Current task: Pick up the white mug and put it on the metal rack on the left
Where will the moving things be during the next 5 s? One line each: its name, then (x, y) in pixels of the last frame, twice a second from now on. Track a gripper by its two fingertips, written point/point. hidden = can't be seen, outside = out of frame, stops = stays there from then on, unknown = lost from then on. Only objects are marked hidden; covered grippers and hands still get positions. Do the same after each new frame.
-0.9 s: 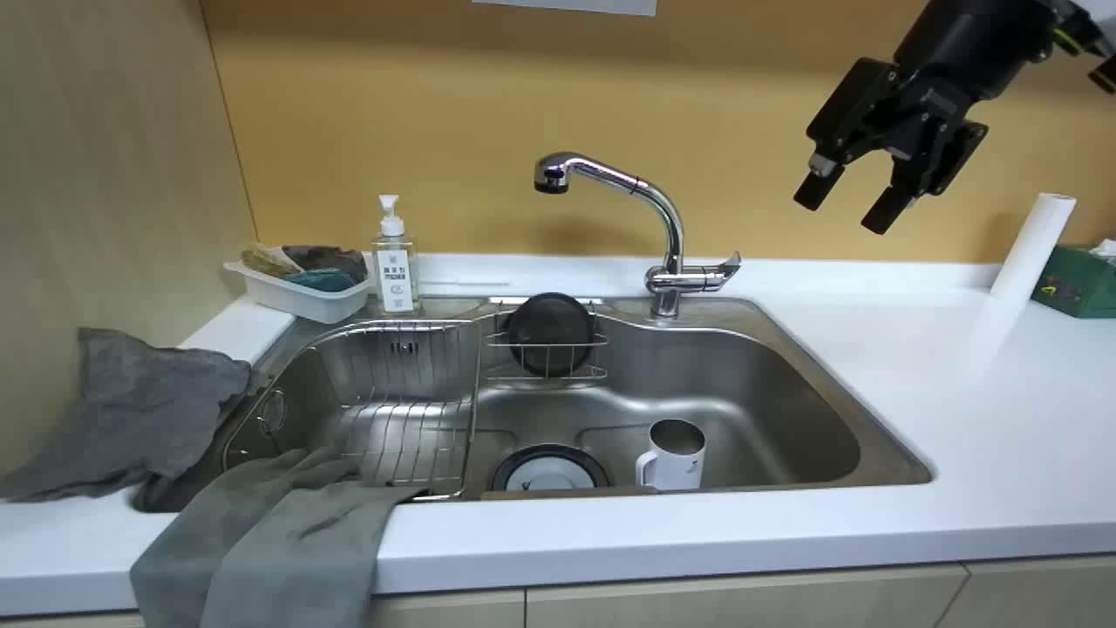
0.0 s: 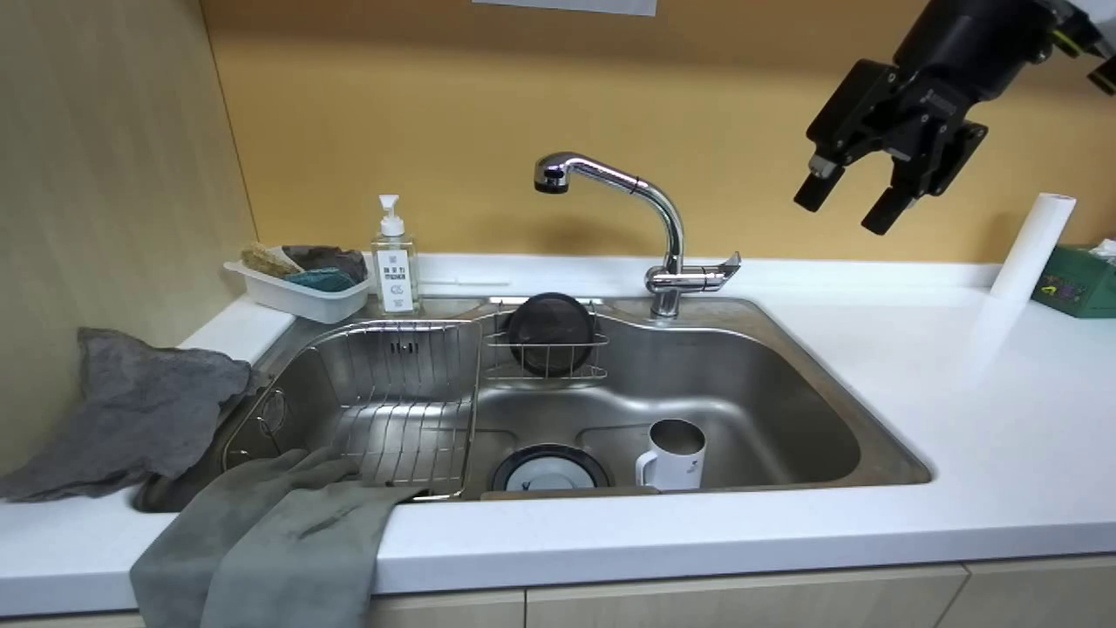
white mug: (673, 457) (673, 457) (673, 457) (673, 457) (673, 457) (673, 457) (673, 457) (674, 455) (675, 450) (670, 438) (626, 390)
gripper: (869, 226)/(807, 205) (841, 253)/(780, 244) (772, 305)/(718, 309) (742, 330)/(690, 336) (704, 379)/(654, 387) (666, 424)/(614, 432) (678, 427)/(627, 432) (666, 440)/(636, 442) (654, 439)/(649, 439) (655, 424)/(652, 424) (607, 372)/(603, 373)

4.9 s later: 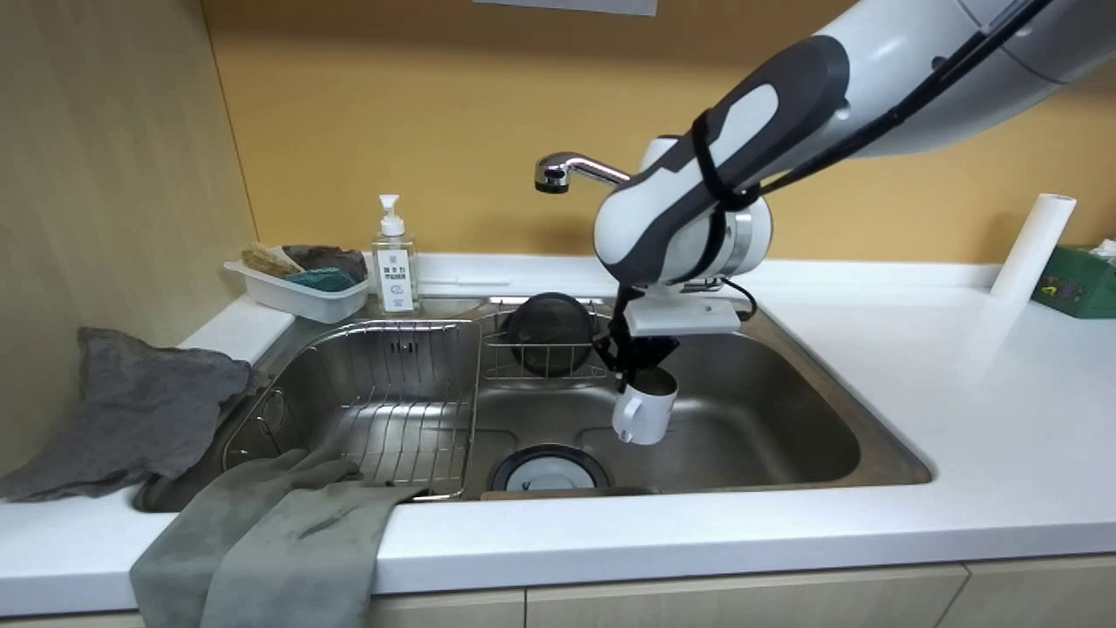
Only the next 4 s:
white mug: (645, 406) (572, 344) (539, 353) (509, 367) (473, 381) (436, 396) (405, 413) (405, 443) (406, 440)
gripper: (624, 389)/(621, 390) (551, 326)/(547, 327) (514, 308)/(510, 309) (489, 350)/(486, 352) (448, 336)/(445, 337) (402, 344)/(399, 345) (388, 405)/(386, 407) (388, 434)/(385, 437) (396, 419)/(386, 429)

